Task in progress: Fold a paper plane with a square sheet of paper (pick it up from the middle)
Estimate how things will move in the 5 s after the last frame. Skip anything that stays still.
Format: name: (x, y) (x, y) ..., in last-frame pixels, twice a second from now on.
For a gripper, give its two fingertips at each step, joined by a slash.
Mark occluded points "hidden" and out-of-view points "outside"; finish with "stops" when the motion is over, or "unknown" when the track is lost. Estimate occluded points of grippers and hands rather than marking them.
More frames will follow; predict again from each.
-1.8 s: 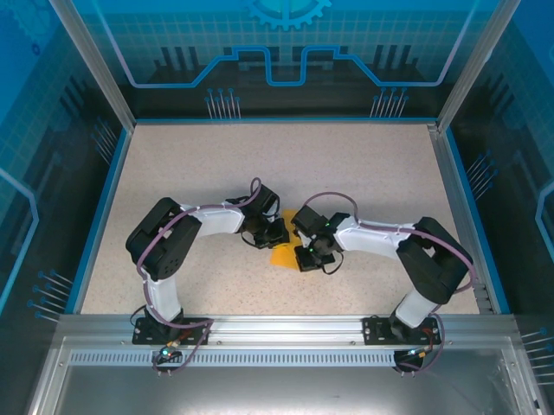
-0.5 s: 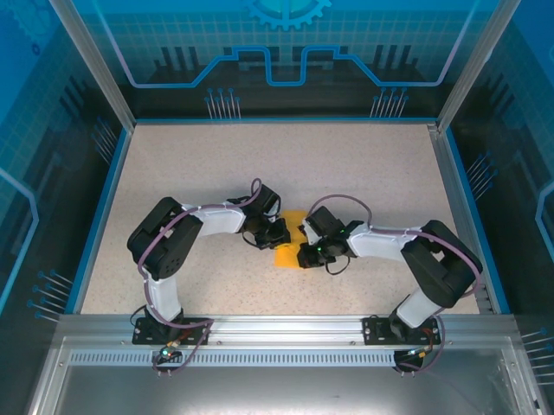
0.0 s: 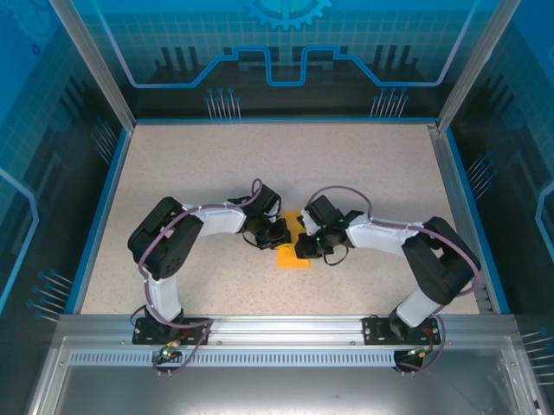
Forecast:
robot's left gripper: (287, 245)/(288, 245) (286, 245)/(288, 245) (287, 245)/(288, 244) (287, 245)/(288, 244) (289, 240)/(293, 239) (297, 251)/(299, 250) (298, 253)/(300, 253) (291, 247)/(293, 246) (279, 237)/(281, 236) (253, 214)/(262, 211) (240, 224)/(258, 216)
robot's right gripper: (298, 255)/(298, 255) (296, 255)/(296, 255) (315, 269)/(315, 269) (305, 260)/(305, 260) (306, 262)/(306, 262) (306, 262)/(306, 262) (306, 262)/(306, 262) (307, 263)/(307, 263) (305, 261)/(305, 261) (305, 256)/(311, 257) (299, 239)/(308, 240)

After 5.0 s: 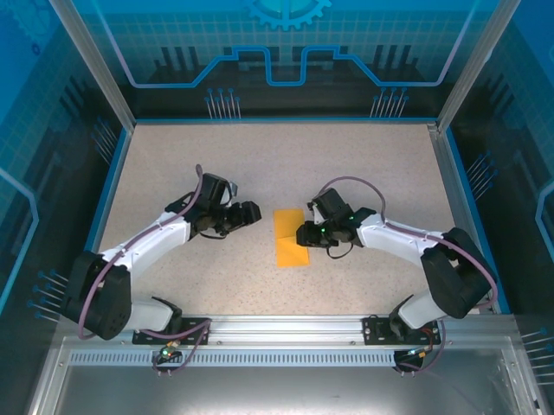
robot's left gripper: (241, 224)/(258, 217) (278, 236)/(283, 234) (284, 248)/(286, 247) (287, 242)/(288, 242) (281, 237)/(284, 235) (288, 245)/(290, 244) (285, 244)/(286, 243) (274, 237)/(275, 236) (260, 226)/(267, 223) (263, 226)/(272, 222) (272, 232)/(280, 228)
robot's right gripper: (299, 240)/(307, 240) (296, 249)/(298, 249) (297, 250)/(298, 250) (298, 250)/(299, 250) (298, 251)/(299, 251) (299, 251)/(300, 251) (299, 251)/(301, 251) (299, 251)/(301, 251) (291, 229)/(302, 230) (299, 238)/(308, 237) (306, 239)/(307, 239)

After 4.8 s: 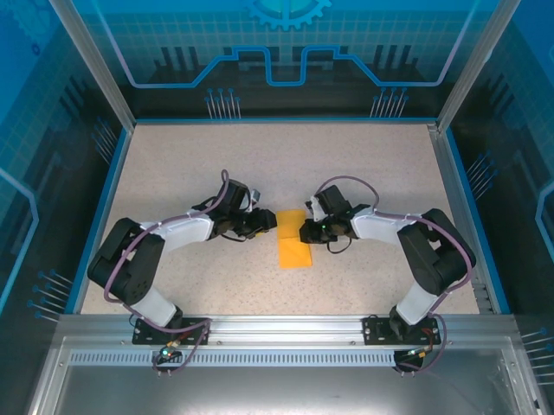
orange folded paper: (293, 239) (293, 239) (293, 239) (293, 238) (290, 233) (255, 198) (245, 182) (255, 191) (259, 210) (262, 214) (263, 215)
robot's left gripper: (268, 229)/(276, 225) (278, 237)/(286, 232) (283, 241)/(292, 236) (286, 240)/(290, 237) (286, 234)/(286, 234) (259, 192)/(260, 192) (239, 192)/(240, 193) (259, 208)/(262, 210) (273, 212)/(290, 217) (219, 219)/(241, 207) (198, 231)/(220, 211)
robot's right gripper: (301, 238)/(303, 238) (305, 238)/(306, 239) (305, 238)/(306, 238) (301, 228)/(312, 230) (316, 221)/(334, 225) (331, 220)/(357, 228) (338, 221)/(365, 230) (346, 226)/(372, 237) (345, 226)/(371, 238) (269, 205)/(293, 207) (231, 209)/(252, 210)

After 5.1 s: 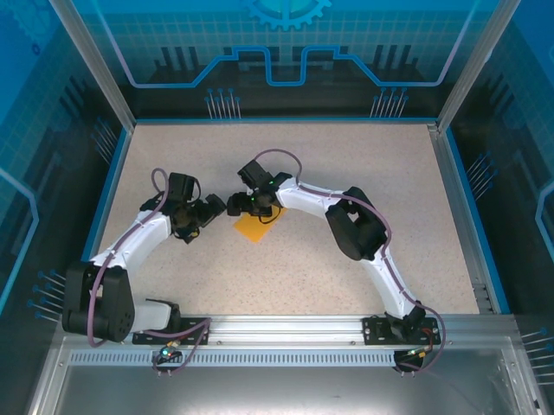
orange folded paper: (263, 215) (276, 223) (288, 232) (287, 233) (287, 233) (287, 233) (287, 232) (287, 231) stops
robot's left gripper: (198, 230)/(220, 211) (205, 228)/(227, 209) (246, 221)/(264, 210) (281, 213)/(293, 206) (277, 221)/(290, 214) stops
robot's right gripper: (232, 213)/(253, 214) (257, 241)/(274, 233) (284, 234)/(304, 237) (296, 245)/(312, 253) (293, 248)/(306, 256) (290, 251)/(303, 259) (287, 248)/(298, 255) (292, 246)/(298, 251) (298, 252)/(298, 252) (283, 238)/(283, 238) (279, 236)/(279, 236)

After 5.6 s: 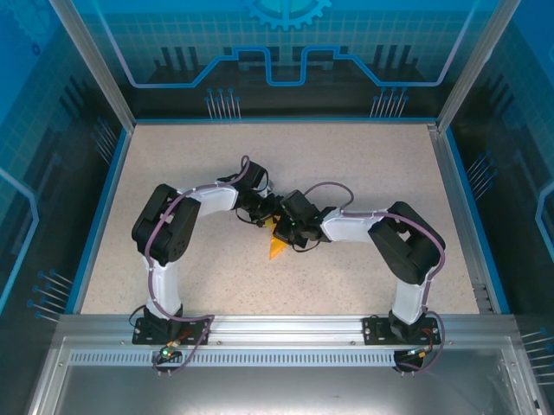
robot's left gripper: (276, 222)/(289, 215) (276, 222)/(289, 215) (276, 222)/(289, 215) (276, 222)/(289, 215) (275, 222)/(288, 215) (259, 211)/(272, 203) (251, 216)/(263, 207) (257, 223)/(267, 215) (265, 230)/(272, 225) (271, 235)/(273, 234) (274, 236)/(275, 236)

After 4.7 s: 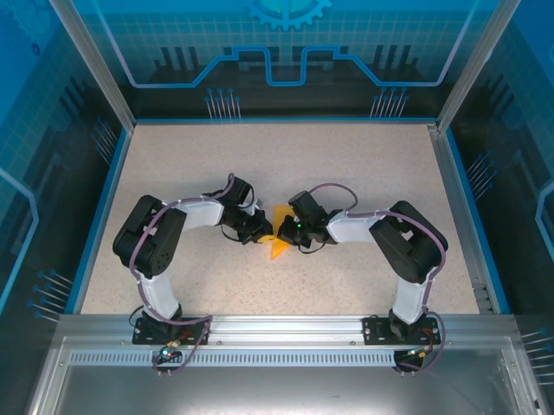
robot's right gripper: (280, 237)/(280, 237) (280, 237)/(280, 237) (280, 237)/(280, 237) (290, 233)/(290, 233) (288, 242)/(288, 242) (294, 237)/(294, 237) (288, 227)/(288, 227) (296, 235)/(296, 235) (299, 228)/(299, 228) (299, 231)/(299, 231) (296, 233)/(296, 233)

